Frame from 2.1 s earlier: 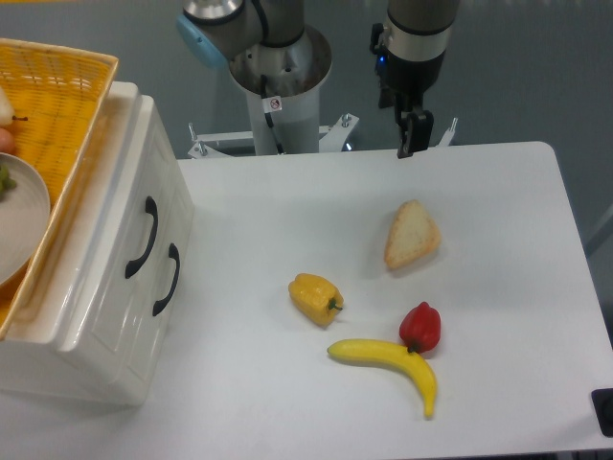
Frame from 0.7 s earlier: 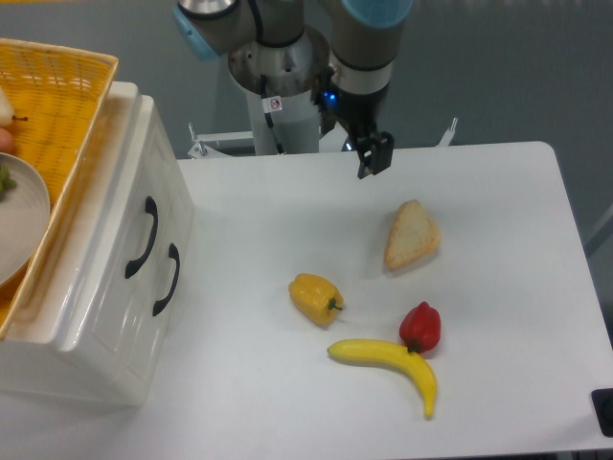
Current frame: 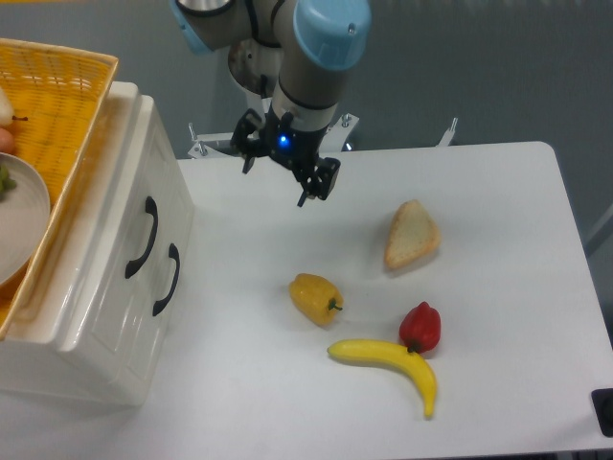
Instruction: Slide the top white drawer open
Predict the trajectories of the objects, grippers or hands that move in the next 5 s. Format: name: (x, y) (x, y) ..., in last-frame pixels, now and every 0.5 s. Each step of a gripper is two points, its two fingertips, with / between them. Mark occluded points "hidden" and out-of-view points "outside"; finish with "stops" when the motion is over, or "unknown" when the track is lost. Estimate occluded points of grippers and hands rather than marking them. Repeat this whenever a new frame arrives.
gripper: (296, 202)/(246, 172) (260, 228)/(205, 206) (242, 244)/(184, 230) (221, 254)/(163, 239) (212, 253)/(154, 237) (205, 254)/(148, 238) stops

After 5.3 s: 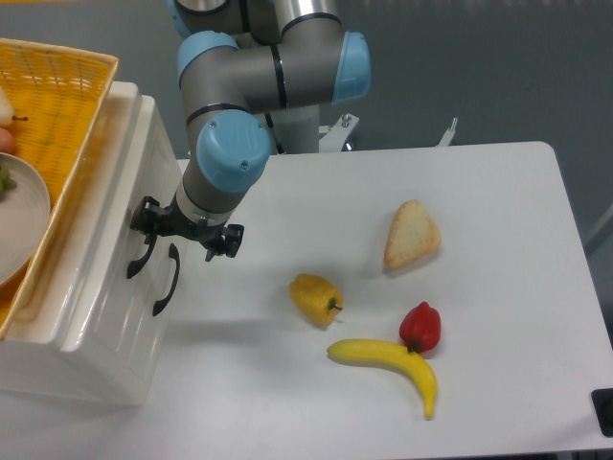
top white drawer: (56, 231) (59, 232) (64, 233) (71, 235) (79, 235) (87, 236) (107, 239) (122, 242) (131, 243) (141, 243) (149, 243)
gripper: (207, 255)/(152, 239) (210, 256)/(155, 240) (214, 257)/(158, 240) (223, 259)/(168, 243) (232, 259)/(177, 243) (238, 259)/(183, 243) (254, 261)/(199, 245) (272, 264)/(217, 249) (282, 269)/(227, 254) (291, 269)/(236, 254) (299, 269)/(244, 253)

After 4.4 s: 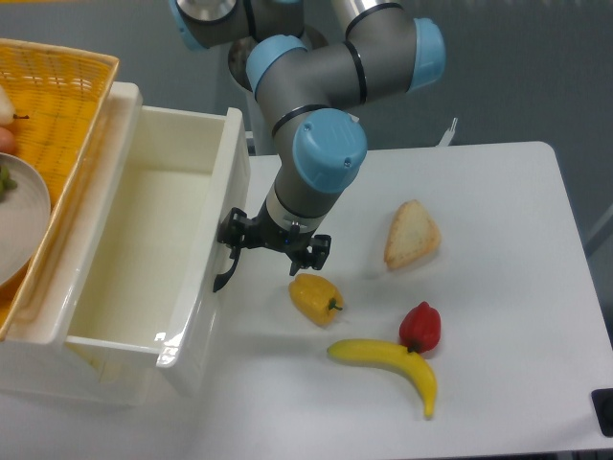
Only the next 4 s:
top white drawer: (140, 243) (148, 243) (157, 243) (162, 245) (162, 246) (158, 248) stops
gripper: (290, 269)/(235, 254) (299, 269)/(244, 253) (308, 269)/(253, 252) (317, 270)/(262, 255) (311, 271)/(257, 255) (303, 271)/(250, 255) (312, 267)/(259, 251) (332, 267)/(277, 252) (356, 265)/(300, 245)

